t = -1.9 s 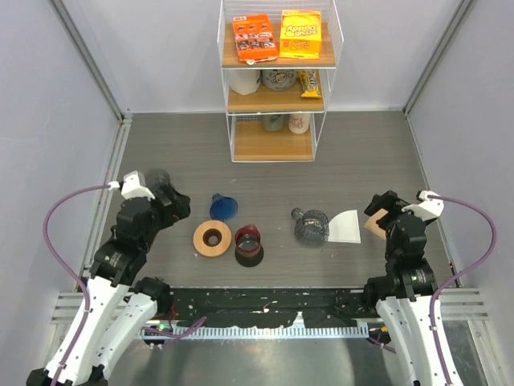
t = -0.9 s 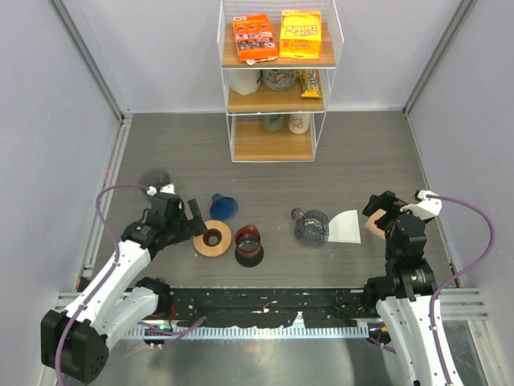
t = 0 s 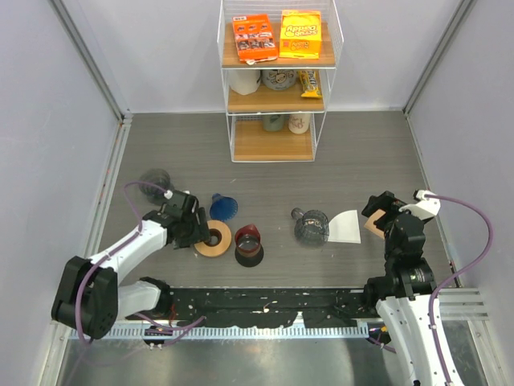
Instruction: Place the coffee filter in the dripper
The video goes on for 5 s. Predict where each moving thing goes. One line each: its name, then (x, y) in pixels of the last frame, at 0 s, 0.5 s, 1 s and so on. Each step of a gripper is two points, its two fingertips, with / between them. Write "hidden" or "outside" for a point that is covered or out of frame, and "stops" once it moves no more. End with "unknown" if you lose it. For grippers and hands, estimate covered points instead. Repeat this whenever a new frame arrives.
wooden ring holder: (212, 238) (210, 235) (206, 231) (202, 226) (223, 220) (246, 224) (245, 230) (246, 236) stops
robot's left gripper: (190, 245)/(209, 239) (193, 242)/(207, 239) (194, 242)/(206, 239) (184, 236)/(197, 232) (199, 209)/(212, 208) (230, 218)/(243, 222) (229, 225)/(242, 229) (229, 229)/(241, 233) (229, 229)/(242, 234) (226, 227)/(252, 236) (212, 211)/(241, 219)
robot's right gripper: (372, 198)/(398, 211) (370, 201)/(396, 215) (368, 206)/(394, 220) (364, 207)/(390, 221) (353, 211)/(379, 222) stops

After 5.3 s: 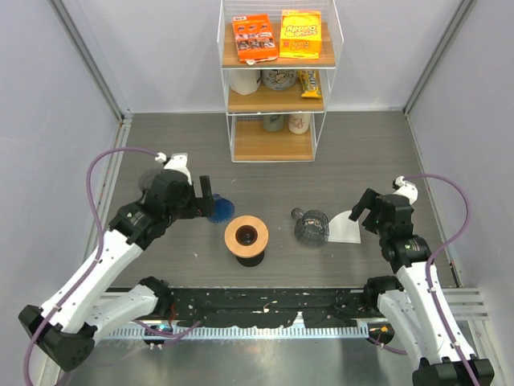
blue glass dripper cone: (220, 208) (220, 208) (221, 204) (222, 200) (222, 195) (222, 189) (222, 182) (239, 183) (261, 185) (266, 186) (264, 190)
robot's left gripper: (185, 203)/(214, 202) (196, 208)/(221, 208) (205, 208)/(219, 208) (208, 203)/(216, 204) (210, 199)/(212, 199) (205, 195)/(207, 195) (208, 191)/(210, 191) (229, 190)/(231, 190) (250, 192)/(252, 192) (254, 194)/(256, 194) (238, 190)/(263, 194)
robot's right gripper: (355, 209)/(381, 220) (353, 209)/(378, 220) (350, 209)/(376, 219) (350, 209)/(375, 219) (349, 209)/(374, 219) (347, 208)/(372, 217) (331, 191)/(352, 192) (267, 173)/(294, 162) (268, 177)/(291, 168) (273, 177)/(279, 175) (276, 184)/(277, 183)

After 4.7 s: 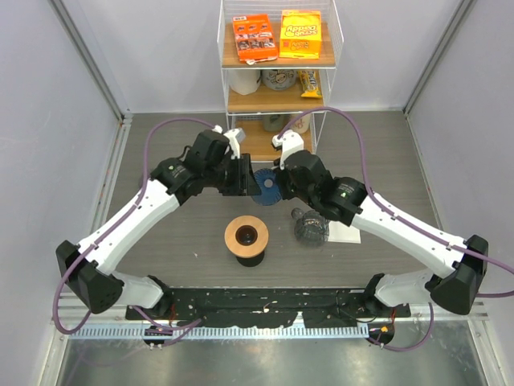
blue glass dripper cone: (267, 187) (261, 198) (252, 221) (248, 226) stops
robot's left gripper: (250, 192)/(261, 192) (216, 187)/(242, 191) (182, 211)/(209, 208) (186, 214)/(214, 211) (195, 215)/(222, 213) (214, 221)/(236, 222) (229, 223)/(237, 224) (235, 226)/(236, 226) stops
robot's right gripper: (277, 180)/(279, 179) (273, 193)/(274, 192) (259, 216)/(260, 215) (255, 221)/(257, 220) (255, 226)/(256, 225) stops

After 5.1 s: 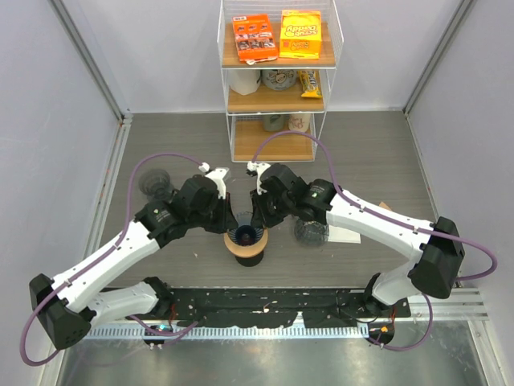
white paper coffee filter: (345, 228) (345, 228) (345, 228) (345, 228) (345, 228) (345, 228) (345, 228) (345, 227) (345, 226) (343, 220) (341, 200)
robot's left gripper: (236, 225)/(238, 226) (235, 229)/(243, 231) (227, 224)/(250, 230) (205, 206)/(233, 213) (178, 209)/(208, 208) (172, 201)/(199, 189) (167, 194)/(193, 182) (168, 195)/(195, 184) (168, 195)/(195, 184) (169, 195)/(195, 185) (176, 193)/(202, 186)
robot's right gripper: (253, 225)/(255, 225) (251, 229)/(256, 226) (246, 226)/(259, 218) (258, 206)/(282, 191) (323, 189)/(352, 190) (346, 209)/(373, 219) (339, 216)/(365, 226) (340, 225)/(362, 234) (345, 224)/(356, 228) (347, 219)/(348, 219) (347, 201)/(348, 201)

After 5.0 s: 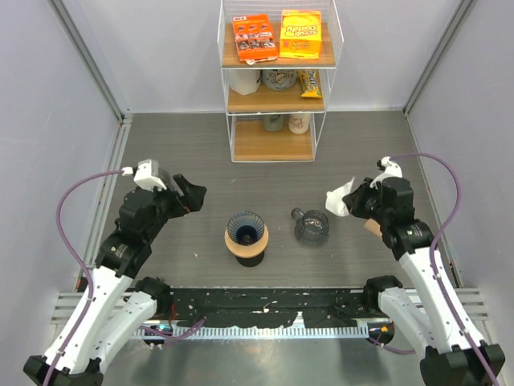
white paper coffee filter: (341, 199) (312, 202) (299, 196) (296, 193) (294, 192) (297, 205) (298, 229) (296, 235) (300, 221) (287, 206) (286, 204)
robot's left gripper: (179, 193)/(204, 187) (235, 194)/(247, 203) (264, 204)/(280, 215) (272, 190)/(290, 198) (282, 196)/(282, 196) (281, 201)/(282, 202) (287, 224)/(287, 225) (286, 218)/(286, 240) (267, 196)/(283, 224) (279, 206)/(289, 228) (283, 213)/(284, 214)
robot's right gripper: (344, 199)/(345, 199) (307, 205)/(307, 204) (305, 190)/(306, 190) (299, 191)/(299, 191) (294, 190)/(296, 191) (307, 201)/(331, 190) (296, 239)/(306, 217) (292, 237)/(292, 237) (292, 219)/(293, 219) (283, 205)/(283, 204) (283, 204)/(283, 204)

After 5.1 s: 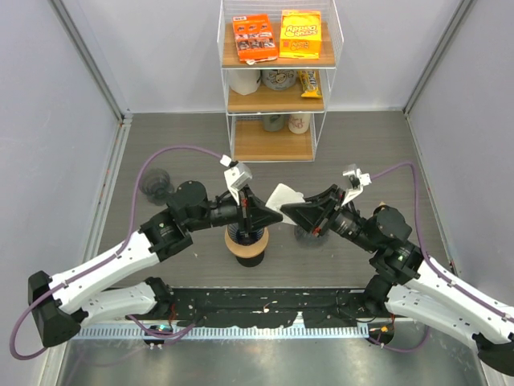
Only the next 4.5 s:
white paper coffee filter: (286, 203) (286, 216) (291, 218) (293, 230) stops
robot's left gripper: (282, 215)/(282, 215) (276, 228)/(276, 229) (282, 228)/(282, 228) (282, 238)/(282, 239) stops
robot's right gripper: (282, 207)/(285, 203) (309, 204)/(327, 188) (308, 212)/(329, 190) (313, 206)/(339, 189) (307, 215)/(330, 195) (300, 223)/(320, 201) (301, 226)/(321, 204) stops

